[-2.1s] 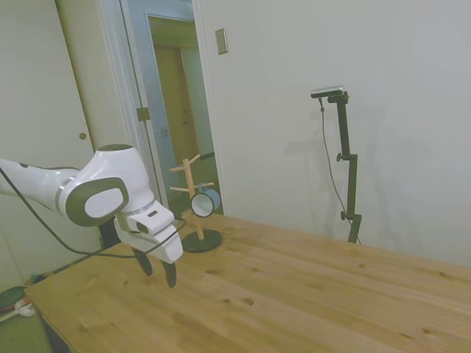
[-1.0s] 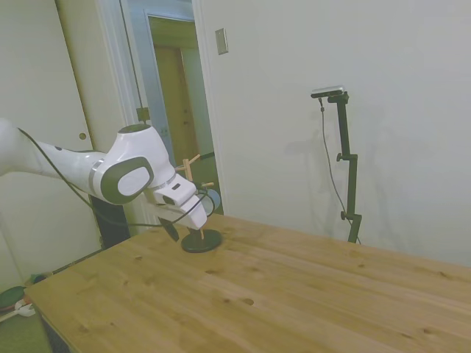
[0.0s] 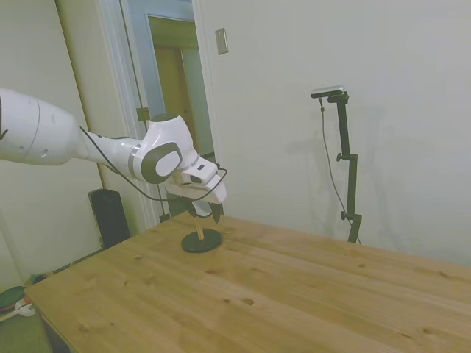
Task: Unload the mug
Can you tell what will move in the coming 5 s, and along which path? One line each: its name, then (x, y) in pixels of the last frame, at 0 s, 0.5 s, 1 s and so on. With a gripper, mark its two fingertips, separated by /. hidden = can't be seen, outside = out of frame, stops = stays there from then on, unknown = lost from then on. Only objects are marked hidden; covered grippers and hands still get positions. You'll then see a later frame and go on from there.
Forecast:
gripper: (217, 221)/(197, 215) (219, 217)/(198, 212) (225, 214)/(202, 210) (226, 204)/(204, 205) (229, 207)/(206, 209) (230, 202)/(208, 205) (228, 202)/(209, 205) (222, 203)/(212, 204) (218, 203)/(216, 203) (217, 201)/(217, 201) (218, 194)/(218, 194)

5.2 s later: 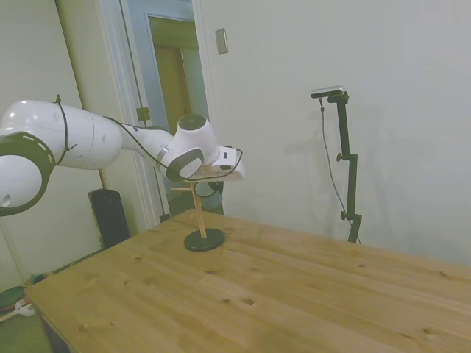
blue enamel mug: (209, 195) (219, 192) (229, 188) (223, 207) (218, 226) (213, 244) (215, 257) (220, 261) stops
gripper: (220, 192)/(220, 192) (230, 190)/(230, 190) (241, 188)/(241, 188) (241, 201)/(241, 201) (229, 225)/(229, 225) (227, 248)/(227, 248) (228, 260)/(228, 260) (233, 263)/(233, 263) (234, 263)/(234, 263) (236, 264)/(231, 263) (241, 248)/(225, 244)

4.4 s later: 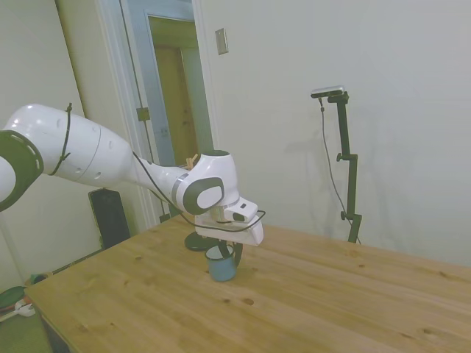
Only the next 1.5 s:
gripper: (236, 264)/(231, 263) (240, 257)/(227, 254) (235, 228)/(212, 222) (221, 232)/(196, 226)

